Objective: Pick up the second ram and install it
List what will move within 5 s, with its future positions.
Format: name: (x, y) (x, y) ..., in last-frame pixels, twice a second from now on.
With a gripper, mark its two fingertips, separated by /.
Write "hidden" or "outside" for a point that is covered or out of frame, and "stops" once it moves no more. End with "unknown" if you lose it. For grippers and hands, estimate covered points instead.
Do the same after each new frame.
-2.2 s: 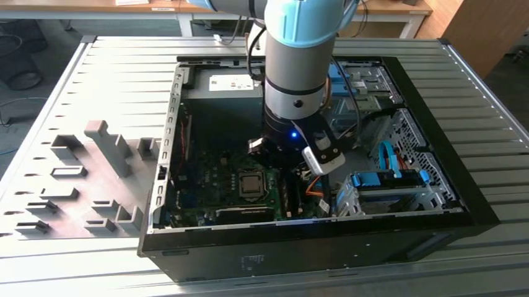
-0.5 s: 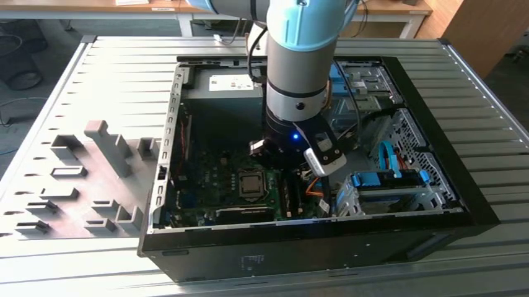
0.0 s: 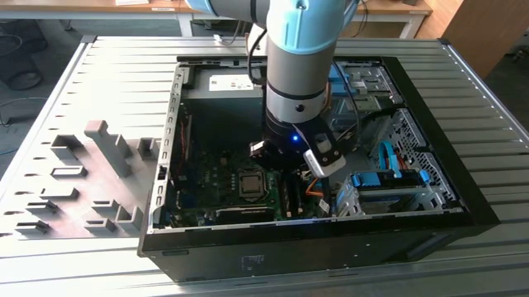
gripper: (290, 179)/(287, 179) (289, 179)/(287, 180) (289, 180)/(287, 180) (291, 180)/(285, 180) (292, 176)/(286, 176) (292, 169)/(288, 169) (291, 164)/(290, 164) stops

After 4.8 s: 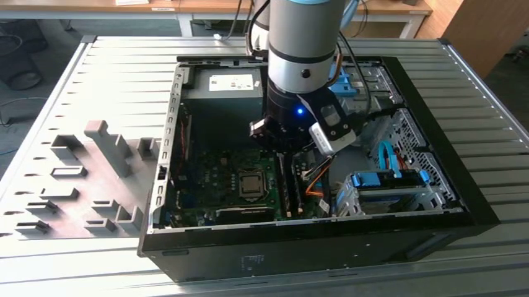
gripper: (291, 163)/(290, 163) (289, 160)/(289, 160) (287, 155)/(287, 155) (286, 154)/(286, 154) (285, 157)/(285, 157) (286, 157)/(285, 157) (286, 155)/(286, 155) (288, 162)/(287, 162) (289, 173)/(289, 173) (291, 184)/(291, 184) (291, 187)/(291, 187)

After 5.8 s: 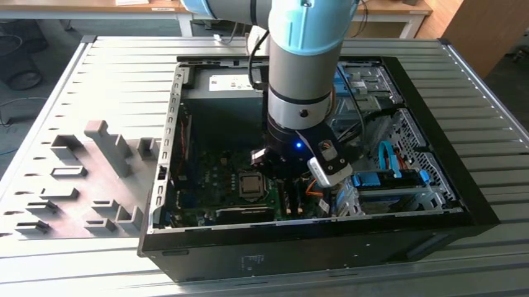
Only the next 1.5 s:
gripper: (291, 188)/(291, 188) (292, 184)/(292, 184) (291, 178)/(291, 178) (290, 169)/(289, 169)

